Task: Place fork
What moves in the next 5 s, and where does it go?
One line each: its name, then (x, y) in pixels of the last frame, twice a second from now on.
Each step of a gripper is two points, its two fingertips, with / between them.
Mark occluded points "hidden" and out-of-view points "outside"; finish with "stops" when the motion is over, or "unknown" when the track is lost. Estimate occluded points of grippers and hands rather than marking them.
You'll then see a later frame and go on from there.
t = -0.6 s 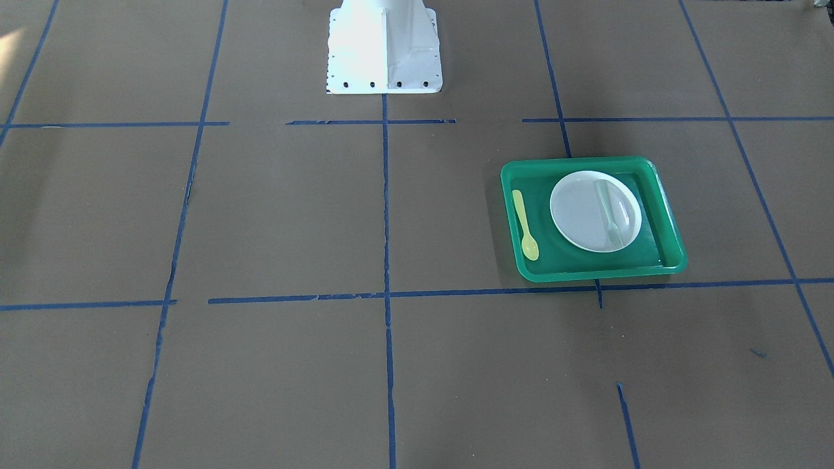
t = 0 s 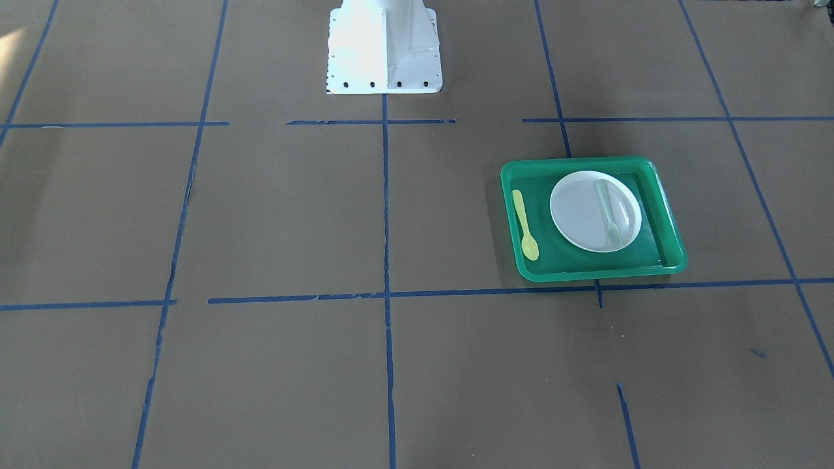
pale green plastic fork: (609, 214) (609, 214) (609, 214) (609, 214) (609, 214) (609, 214) (609, 214) (609, 214) (612, 213) (620, 215) (631, 217)
robot's left gripper: outside outside outside/(786, 184) (737, 209)/(689, 205) (662, 213)/(620, 211) (633, 212)/(596, 210) (625, 211)/(592, 210) (616, 210)/(593, 209) (604, 209)/(601, 209) (619, 207)/(616, 207) (647, 206)/(643, 205)

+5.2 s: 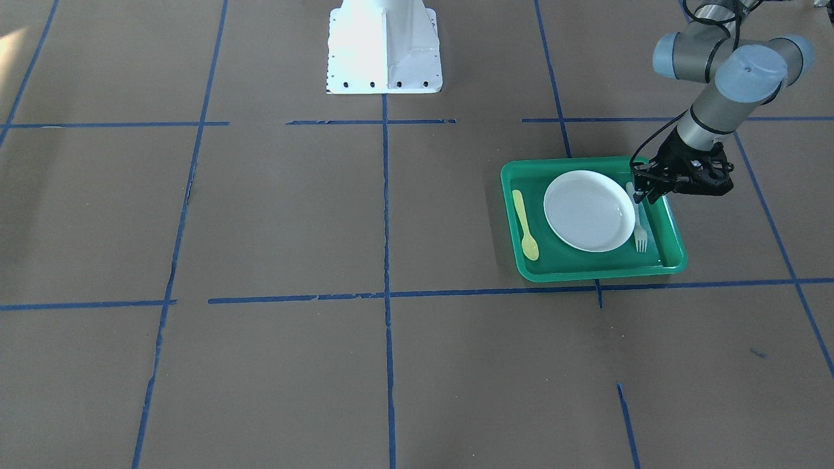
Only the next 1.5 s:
robot's left gripper: (648, 204)/(639, 203) (696, 201)/(657, 200) (790, 186)/(744, 184) outside

